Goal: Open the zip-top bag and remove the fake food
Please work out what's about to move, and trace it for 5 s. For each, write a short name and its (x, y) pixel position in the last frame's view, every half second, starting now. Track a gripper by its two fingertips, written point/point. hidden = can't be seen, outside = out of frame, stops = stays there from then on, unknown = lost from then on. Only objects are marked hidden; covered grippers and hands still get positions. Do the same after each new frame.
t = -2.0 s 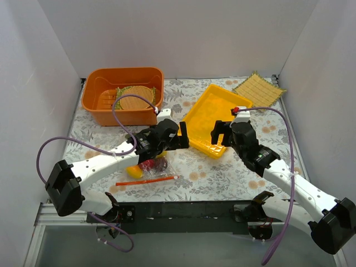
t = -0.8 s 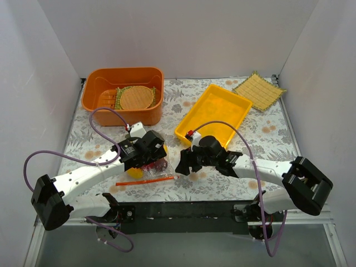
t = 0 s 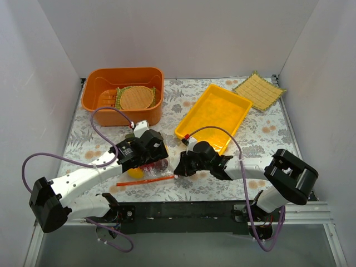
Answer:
clear zip-top bag with orange zipper: (146, 161) (146, 154) (149, 151) (156, 154) (157, 156) (156, 159) (153, 170) (150, 181) (150, 180) (149, 176) (151, 164)
red fake pomegranate: (147, 164) hidden hidden hidden (163, 157) (162, 159) (160, 172) (158, 186) (158, 186) (160, 180) (164, 164)
orange-yellow fake mango: (134, 171) (137, 166) hidden hidden (153, 167) (151, 168) (147, 181) (144, 193) (144, 193) (148, 190) (160, 178)
yellow fake lemon: hidden (131, 145) (134, 145) (141, 146) (141, 147) (138, 153) (134, 164) (133, 172) (134, 170) (134, 171) (137, 169)
yellow fake pepper: (161, 151) hidden (162, 140) (169, 141) hidden (167, 145) (163, 154) (162, 165) (162, 163) (160, 158) (152, 146)
dark purple fake fruit: (161, 164) hidden hidden hidden hidden (174, 154) (172, 164) (170, 178) (170, 178) (168, 168) (163, 150)
green and orange fake mango: hidden hidden hidden hidden hidden (150, 154) (147, 165) (145, 177) (145, 176) (146, 174) (150, 166)
dark green fake vegetable: (138, 137) (137, 135) (140, 134) (145, 135) (146, 135) hidden hidden hidden (149, 158) (140, 159) (135, 155)
robot's left gripper: (151, 158)/(166, 152) (167, 154)/(178, 155) (168, 147)/(179, 152) (169, 155)/(181, 159) (170, 144)/(185, 145) (157, 139)/(171, 138) (152, 155)/(162, 153) (151, 155)/(167, 151) (143, 153)/(159, 149) (139, 156)/(154, 152) (146, 133)/(163, 130)
robot's right gripper: (174, 172)/(174, 172) (172, 154)/(172, 154) (175, 152)/(175, 152) (187, 151)/(189, 151) (194, 163)/(202, 164) (185, 160)/(191, 162) (185, 150)/(185, 150) (187, 160)/(194, 159) (184, 183)/(192, 182) (180, 171)/(180, 171) (176, 139)/(176, 139)

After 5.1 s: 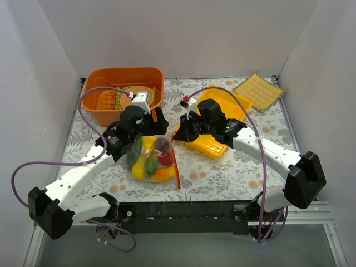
clear zip-top bag with orange zipper: (152, 160) (156, 160) (160, 159) (164, 158) (168, 157) (163, 155) (158, 154) (154, 152) (154, 152) (157, 148) (168, 145)
red fake pomegranate: (166, 159) (168, 163) (169, 166) (171, 164) (172, 162) (164, 160) (161, 157) (157, 154) (157, 153) (160, 151) (171, 149)
orange-yellow fake mango: (164, 174) (166, 176) (168, 178) (168, 176) (168, 175) (164, 174) (164, 171) (161, 167) (161, 167) (165, 164) (178, 162)
yellow fake lemon: (139, 167) (144, 166) (149, 166) (155, 167) (161, 168) hidden hidden (150, 165) (150, 164) (155, 163) (171, 167)
yellow fake pepper: (149, 142) (155, 142) (160, 141) (164, 138) (168, 135) (167, 143) (159, 141) (149, 141) (149, 140) (151, 136) (160, 131)
dark purple fake fruit: (162, 145) (164, 149) (166, 152) (169, 151) (171, 150) (161, 150) (152, 149) (144, 149) (143, 149) (146, 146) (157, 144)
green and orange fake mango: (151, 163) (154, 164) (156, 164) (158, 162) (161, 160) (156, 160) (152, 159) (148, 157) (148, 156) (152, 155) (167, 156)
dark green fake vegetable: (134, 153) (140, 149) (146, 145) (154, 142) (163, 139) (154, 148) hidden hidden hidden hidden hidden
robot's left gripper: (152, 123)/(168, 123) (162, 108)/(170, 116) (173, 124)/(175, 132) (180, 133)/(180, 142) (174, 137)/(176, 143) (165, 135)/(166, 136) (155, 128)/(156, 128) (152, 129)/(153, 128) (152, 129)/(153, 128) (149, 127)/(153, 126) (137, 114)/(156, 120)
robot's right gripper: (175, 137)/(175, 137) (176, 139)/(176, 139) (180, 142)/(180, 142) (176, 136)/(176, 136) (176, 136)/(176, 136) (159, 132)/(164, 127) (167, 148)/(172, 141) (161, 154)/(166, 149) (160, 153)/(163, 150) (161, 148)/(161, 148) (168, 139)/(168, 139)

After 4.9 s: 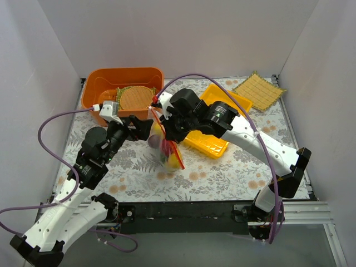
clear zip-top bag with orange zipper: (166, 142) (175, 152) (187, 151) (179, 155) (179, 150) (176, 151) (173, 151) (173, 152) (176, 154) stops
red fake pomegranate: (169, 147) (179, 155) (189, 156) (181, 158) (183, 155) (182, 153) (181, 152) (181, 152) stops
orange-yellow fake mango: (175, 160) (188, 168) (197, 170) (190, 173) (192, 168) (190, 166) stops
yellow fake lemon: (169, 165) (179, 175) hidden (180, 180) (185, 172) (181, 169) (178, 167) stops
yellow fake pepper: (158, 129) (165, 138) (178, 134) (167, 141) (171, 135) (166, 136) (162, 138) (162, 140) (166, 142) stops
dark purple fake fruit: (155, 141) (162, 151) (176, 149) (164, 154) (168, 149) (166, 150) (163, 150) stops
green and orange fake mango: (165, 154) (173, 162) (186, 163) (175, 166) (179, 162) (175, 160) (171, 159) (171, 157) (175, 157) stops
dark green fake vegetable: hidden (166, 161) hidden (166, 164) hidden hidden hidden (156, 151) (165, 159) (165, 159) (163, 157)
robot's left gripper: (134, 117)/(153, 119) (150, 104)/(162, 116) (156, 107)/(155, 123) (166, 111)/(162, 121) (172, 119)/(168, 125) (170, 124)/(170, 125) (171, 133)/(170, 133) (172, 133)/(172, 133) (171, 135)/(172, 135) stops
robot's right gripper: (166, 138)/(166, 138) (182, 145)/(182, 145) (188, 147)/(188, 147) (184, 146)/(184, 146) (182, 145)/(182, 145) (186, 145)/(186, 145) (180, 138)/(185, 132) (168, 133)/(173, 127) (164, 132)/(169, 126) (165, 128)/(166, 127) (164, 129)/(165, 128)

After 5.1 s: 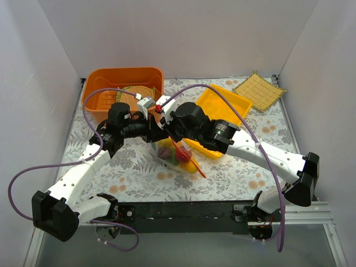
red fake pomegranate: (183, 154) (182, 150) (180, 148) (179, 148) (183, 151) (184, 153) (184, 153) (184, 152) (180, 152) (177, 152) (177, 152)
robot's left gripper: (168, 135)/(169, 136) (167, 133)/(167, 133) (161, 130)/(162, 130) (159, 128)/(160, 128) (164, 134)/(164, 134) (165, 135)/(165, 136) (164, 135)/(165, 136) (164, 136)/(165, 137) (149, 136)/(157, 135) (159, 147)/(166, 144) (164, 141)/(170, 138)
robot's right gripper: (165, 129)/(165, 129) (171, 136)/(171, 135) (191, 154)/(192, 153) (202, 162)/(203, 161) (194, 154)/(203, 146) (185, 140)/(190, 136) (183, 143)/(188, 137) (183, 143)/(183, 143) (179, 140)/(179, 140) (176, 139)/(176, 139) (176, 138)/(176, 138)

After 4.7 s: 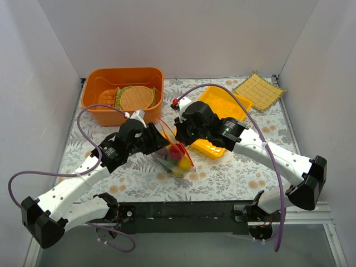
clear zip-top bag with orange zipper: (174, 150) (173, 150) (170, 150) (151, 152) (152, 160) (154, 163) (155, 164) (155, 163) stops
red fake pomegranate: (177, 152) (176, 152) (175, 150) (158, 151) (165, 161) (167, 164) (167, 164) (168, 162) (169, 158) (170, 156) (190, 140)
orange-yellow fake mango: (184, 164) (184, 164) (180, 164) (156, 165) (157, 173) stops
yellow fake lemon: (177, 171) (177, 171) (175, 170) (142, 167) (139, 167) stops
green and orange fake mango: (171, 159) (170, 159) (168, 158) (145, 154) (152, 159) (155, 160) (156, 161) (156, 161) hidden (157, 155) (157, 154)
dark green fake vegetable: (165, 161) (164, 161) (163, 160) (133, 156) (132, 157) hidden hidden hidden hidden (135, 142) (135, 142)
robot's left gripper: (163, 145)/(169, 142) (165, 138)/(171, 135) (161, 136)/(162, 136) (149, 133)/(150, 133) (163, 149)/(164, 149) (168, 153)/(169, 152) (168, 156)/(169, 156) (167, 156)/(168, 156) (168, 157)/(169, 157) (160, 156)/(161, 155) (159, 153)/(160, 152)
robot's right gripper: (176, 138)/(176, 138) (176, 138)/(176, 138) (175, 135)/(175, 135) (172, 138)/(172, 138) (178, 155)/(182, 153) (168, 164)/(175, 160) (166, 169)/(176, 165) (164, 168)/(175, 165) (164, 164)/(171, 162) (167, 161)/(174, 158) (189, 144)/(197, 142)

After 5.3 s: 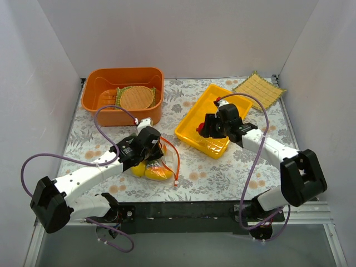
red fake pomegranate: (203, 129) (218, 133) (228, 117) (235, 111) (237, 112) (235, 112) (235, 112) (235, 112) hidden (235, 112) (235, 112)
orange-yellow fake mango: (159, 173) (159, 173) (159, 174) (159, 175) (159, 174) (160, 172) (170, 169) (191, 159) hidden (214, 128) (214, 129)
green and orange fake mango: (157, 154) (156, 157) (158, 157) (159, 157) (160, 157) (162, 156) (165, 156) (169, 158) (169, 158) (169, 158) (170, 162)
robot's left gripper: (161, 152)/(162, 152) (167, 150)/(168, 150) (167, 150)/(172, 149) (155, 164)/(156, 164) (150, 175)/(151, 175) (152, 175)/(153, 174) (148, 176)/(148, 175) (148, 174)/(149, 173) (155, 154)/(158, 153) (163, 148)/(164, 147) (162, 156)/(163, 155)
robot's right gripper: (201, 133)/(210, 133) (189, 136)/(198, 135) (169, 158)/(175, 156) (164, 164)/(169, 161) (162, 176)/(167, 171) (162, 182)/(168, 175) (172, 178)/(178, 173) (197, 156)/(205, 152) (208, 132)/(220, 132) (194, 160)/(200, 159) (178, 166)/(185, 166)

